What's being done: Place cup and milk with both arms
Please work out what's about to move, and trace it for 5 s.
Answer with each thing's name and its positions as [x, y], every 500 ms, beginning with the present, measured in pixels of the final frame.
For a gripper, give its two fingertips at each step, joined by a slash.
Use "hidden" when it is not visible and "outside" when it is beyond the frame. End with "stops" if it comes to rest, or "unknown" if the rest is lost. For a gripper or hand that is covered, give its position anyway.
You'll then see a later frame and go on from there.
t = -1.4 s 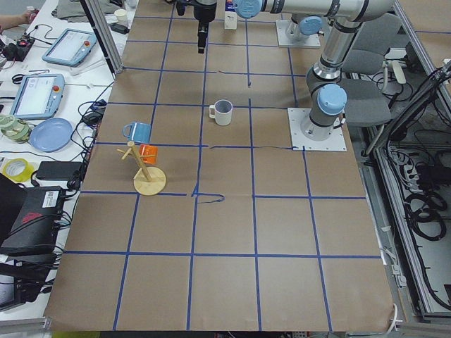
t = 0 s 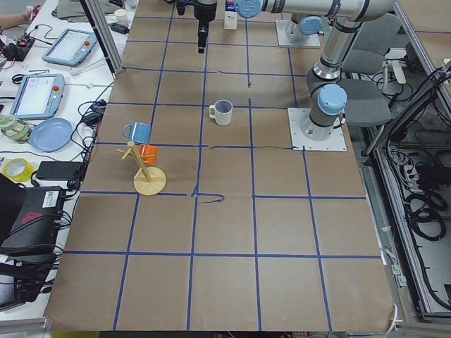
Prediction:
white mug: [222, 113] [222, 113] [222, 113] [222, 113] [222, 113] [222, 113] [222, 113] [222, 113] [222, 113] [223, 97] [223, 80]
robot's left gripper: [201, 54]/[203, 39] [201, 54]/[203, 39] [202, 54]/[203, 39] [202, 54]/[203, 39] [204, 63]/[206, 48] [215, 93]/[215, 79] [221, 115]/[220, 100] [224, 122]/[223, 107] [224, 122]/[224, 114] [223, 112]/[223, 111] [221, 91]/[221, 90]

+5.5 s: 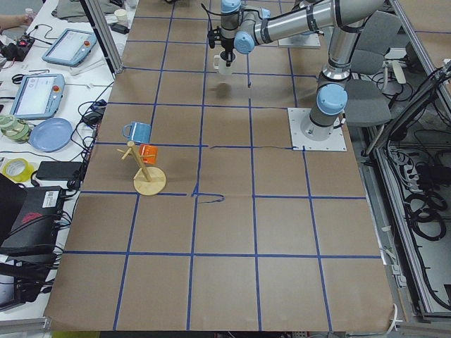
white mug: [224, 63] [230, 64] [234, 66] stops
robot's left gripper: [228, 68]/[228, 67] [236, 66]/[236, 65] [238, 68]/[238, 67] [232, 64]/[231, 55] [214, 71]/[216, 59] [206, 68]/[208, 54] [201, 57]/[202, 43] stops
robot's right gripper: outside outside outside outside outside outside [234, 7]/[235, 0] [234, 8]/[234, 3] [233, 4]/[233, 0] [231, 3]/outside [231, 15]/[230, 11]

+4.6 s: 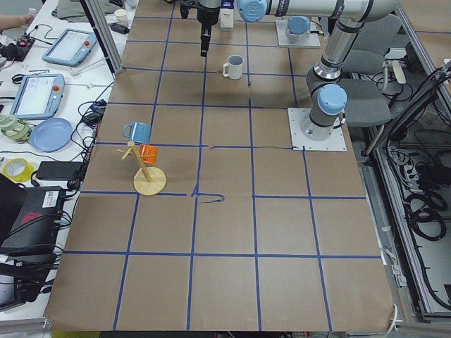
blue and white milk carton: [227, 11] [228, 23] [229, 34] [231, 45] [232, 46] stops
robot's right gripper: [230, 5]/[230, 1] [231, 18]/[231, 14] [234, 31]/[234, 27] [235, 41]/[235, 37] [237, 43]/[237, 39] [236, 43]/[235, 34] [225, 21]/[225, 11] outside outside stops

